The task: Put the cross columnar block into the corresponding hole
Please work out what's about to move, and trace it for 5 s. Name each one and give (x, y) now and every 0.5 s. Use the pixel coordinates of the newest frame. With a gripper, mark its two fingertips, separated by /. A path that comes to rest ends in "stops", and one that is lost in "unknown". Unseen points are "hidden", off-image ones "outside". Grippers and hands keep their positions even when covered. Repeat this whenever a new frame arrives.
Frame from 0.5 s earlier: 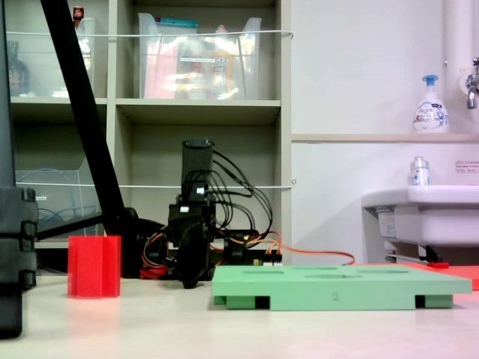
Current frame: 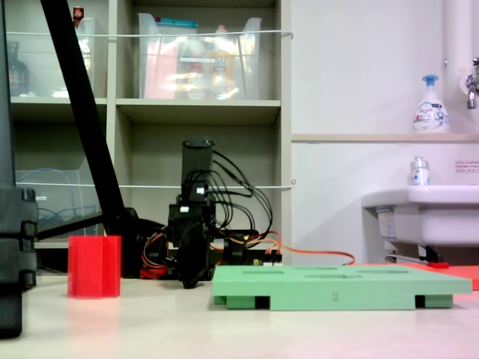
red cross-shaped block: (94, 267) (94, 267) (94, 267) (94, 267) (94, 267) (95, 267) (95, 266) (96, 265) (133, 241) (196, 201) (252, 196)
gripper: (194, 321)/(195, 302) (180, 320)/(188, 302) (175, 290)/(186, 289) (159, 211)/(175, 206) (149, 218)/(155, 226) (144, 227)/(144, 242) (141, 237)/(139, 256) (140, 249)/(137, 264) (147, 225)/(146, 233) (176, 190)/(205, 178) (210, 215)/(257, 212)

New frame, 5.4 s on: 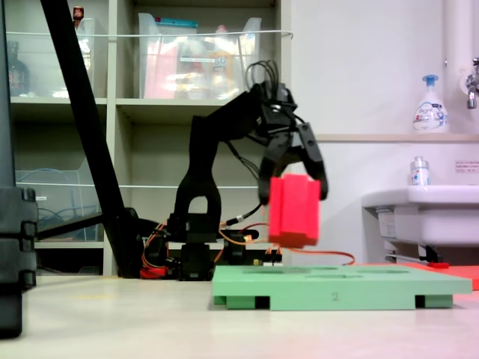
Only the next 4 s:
red cross-shaped block: (294, 211) (309, 223) (325, 235) (333, 248) (336, 260) (336, 269) stops
gripper: (243, 222)/(296, 214) (271, 238)/(327, 227) (274, 247)/(329, 237) (275, 261)/(331, 252) (280, 273)/(337, 264) (264, 261)/(337, 249) (216, 146)/(265, 109) (190, 227)/(205, 203) (191, 318)/(198, 293)

